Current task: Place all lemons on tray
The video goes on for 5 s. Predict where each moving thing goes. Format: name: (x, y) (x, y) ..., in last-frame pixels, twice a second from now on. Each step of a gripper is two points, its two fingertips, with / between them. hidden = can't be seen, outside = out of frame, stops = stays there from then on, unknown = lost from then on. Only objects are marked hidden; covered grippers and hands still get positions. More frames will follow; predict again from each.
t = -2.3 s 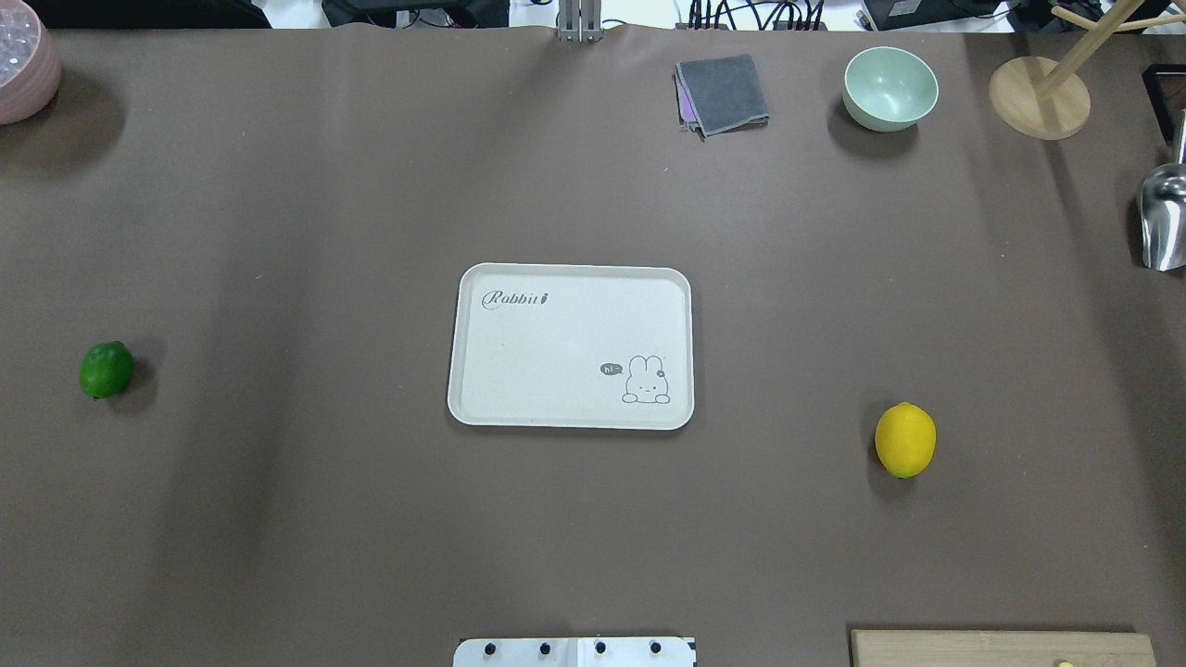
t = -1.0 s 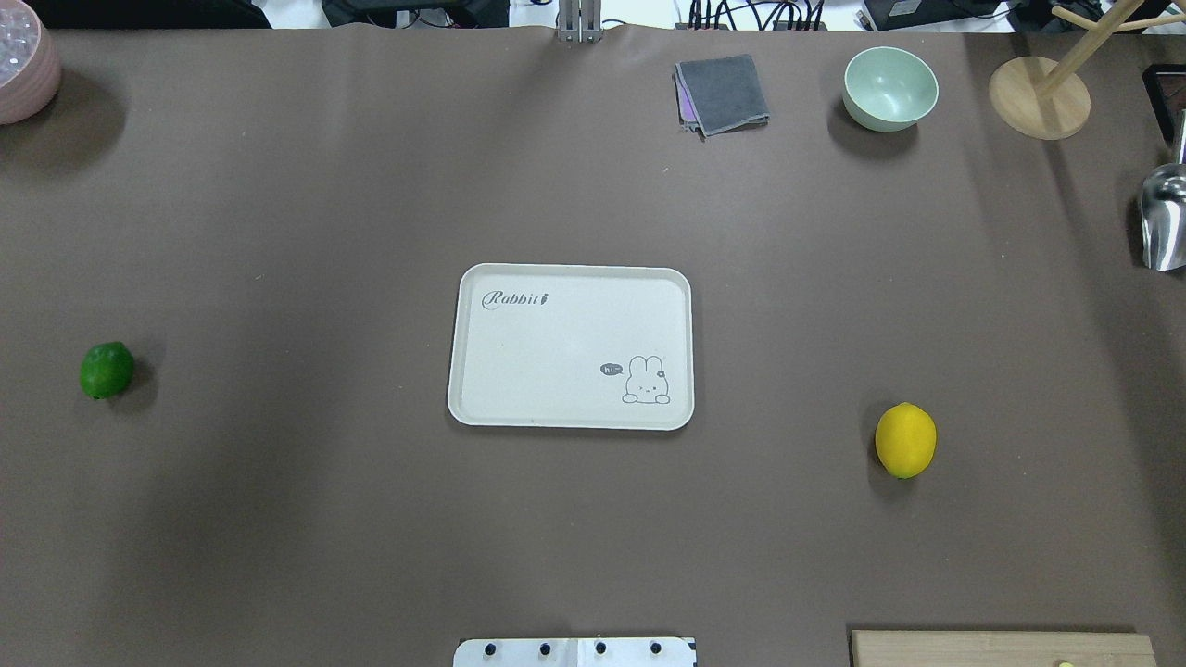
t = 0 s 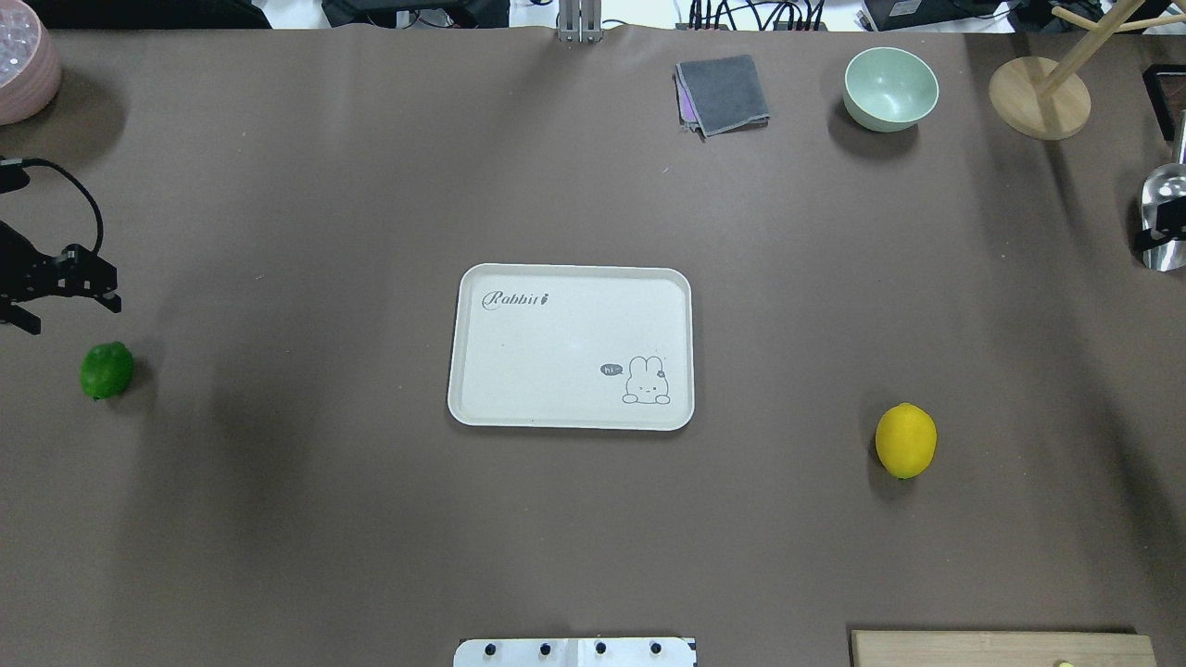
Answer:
green lemon: (106, 371) (106, 371) (106, 371) (106, 371) (106, 371) (75, 352) (40, 331) (6, 310) (10, 238) (154, 212) (304, 205)
yellow lemon: (904, 439) (904, 439) (904, 439) (904, 439) (904, 439) (905, 439) (907, 438) (908, 437) (875, 390) (789, 338) (712, 313)
robot's left gripper: (44, 331)/(119, 312) (51, 352)/(124, 337) (43, 366)/(115, 350) (54, 372)/(124, 354) (73, 379)/(137, 361) (95, 379)/(135, 367) (87, 373)/(126, 360) outside/(38, 314) outside/(29, 237) (146, 207)/(199, 195) (293, 216)/(340, 200)
robot's right gripper: (1140, 245)/outside (998, 301)/(1064, 335) (928, 352)/(995, 390) (887, 406)/(955, 440) (874, 436)/(944, 467) (875, 445)/(945, 473) (876, 443)/(946, 469) (884, 442)/(933, 459) (856, 393)/(902, 410) (770, 336)/(817, 347) (680, 305)/(726, 313)

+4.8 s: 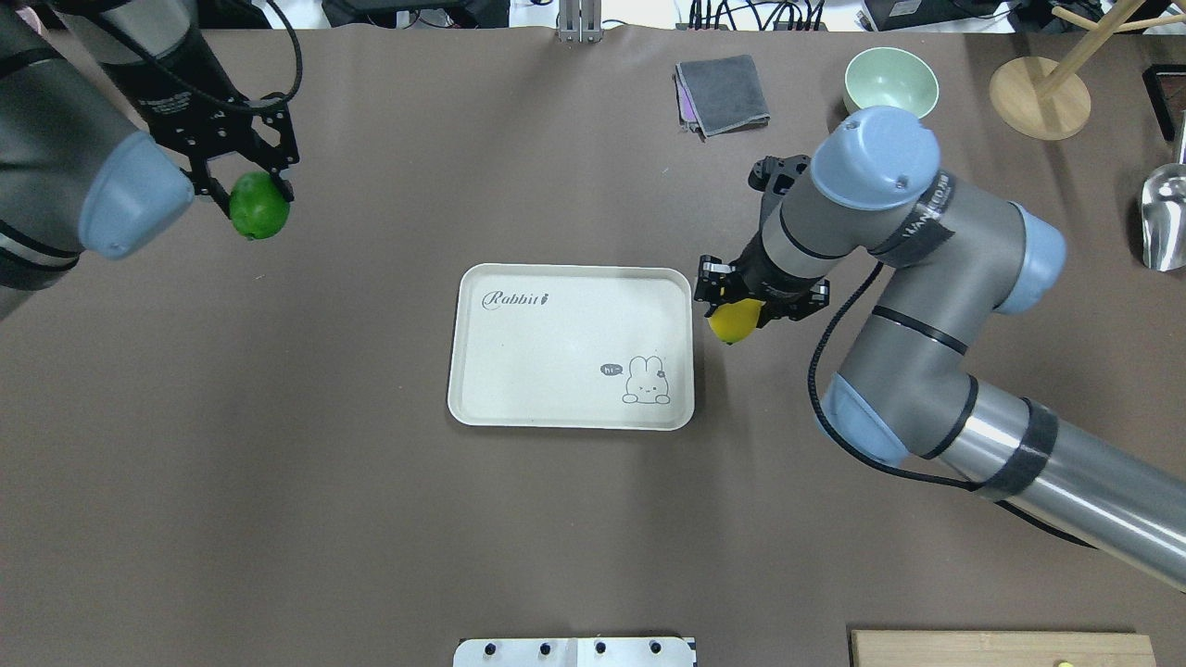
green lemon: (258, 206) (367, 204) (434, 218) (477, 241) (504, 273) (509, 304) stops
yellow lemon: (734, 309) (682, 318) (660, 324) (655, 330) stops
robot's left gripper: (240, 215)/(290, 201) (361, 215)/(403, 198) (430, 215)/(469, 198) (466, 239)/(503, 221) (500, 296)/(535, 278) (492, 315)/(528, 298) (454, 282)/(516, 251) (232, 267)/(310, 254) outside/(70, 300) outside outside
robot's right gripper: (714, 314)/(760, 323) (652, 315)/(697, 322) (633, 334)/(677, 340) (623, 327)/(687, 338) (697, 254)/(768, 273) (882, 184)/(968, 199) (1110, 172)/outside outside outside outside outside

